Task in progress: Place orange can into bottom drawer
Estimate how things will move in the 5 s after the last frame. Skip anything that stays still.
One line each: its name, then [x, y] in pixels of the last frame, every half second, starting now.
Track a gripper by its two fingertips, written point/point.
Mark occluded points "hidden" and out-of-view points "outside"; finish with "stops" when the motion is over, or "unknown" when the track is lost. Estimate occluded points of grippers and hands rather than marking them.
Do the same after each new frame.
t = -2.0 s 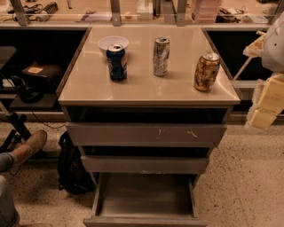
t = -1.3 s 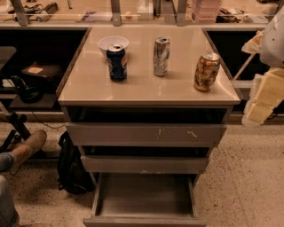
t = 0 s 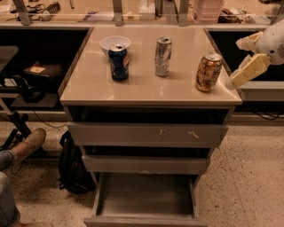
orange can: [207, 72] [207, 72] [207, 72] [207, 72] [207, 72] [207, 72] [206, 72] [205, 72] [204, 72] [201, 72] [209, 75]
robot gripper: [228, 86]/[237, 43] [228, 85]/[236, 46] [227, 85]/[233, 49] [222, 83]/[228, 47] [218, 81]/[224, 45] [210, 79]/[216, 44] [194, 78]/[201, 47] [193, 77]/[200, 47] [189, 72]/[195, 51] [189, 68]/[193, 54] [198, 70]/[200, 57]

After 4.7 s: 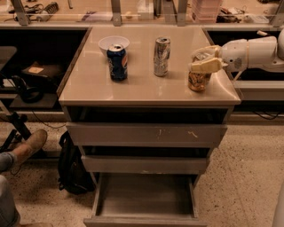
orange can: [200, 72] [214, 76] [225, 73] [232, 72] [235, 82] [215, 110] [191, 149] [174, 180] [171, 184] [169, 181] [167, 179]
robot gripper: [189, 67]/[192, 55] [202, 71]/[204, 59] [212, 66]/[215, 50] [218, 63]/[223, 44] [220, 72]/[225, 53] [199, 104]/[205, 80] [170, 153]/[179, 124] [151, 191]/[162, 161] [151, 193]/[161, 166] [151, 189]/[160, 165] [152, 185]/[160, 164]

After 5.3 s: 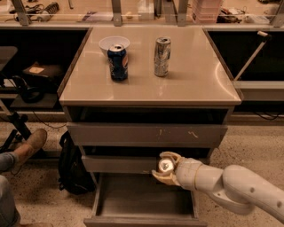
orange can: [166, 169] [169, 170] [171, 176] [169, 194] [167, 199] [166, 199] [162, 194] [165, 194] [163, 198] [162, 200] [162, 200]
robot gripper: [153, 172]/[160, 155] [155, 170]/[163, 156] [157, 176]/[165, 162] [157, 192]/[165, 179] [156, 196]/[164, 184] [156, 196]/[164, 185] [154, 192]/[162, 182] [155, 191]/[163, 182] [154, 194]/[162, 185] [153, 197]/[161, 188] [154, 197]/[161, 188]

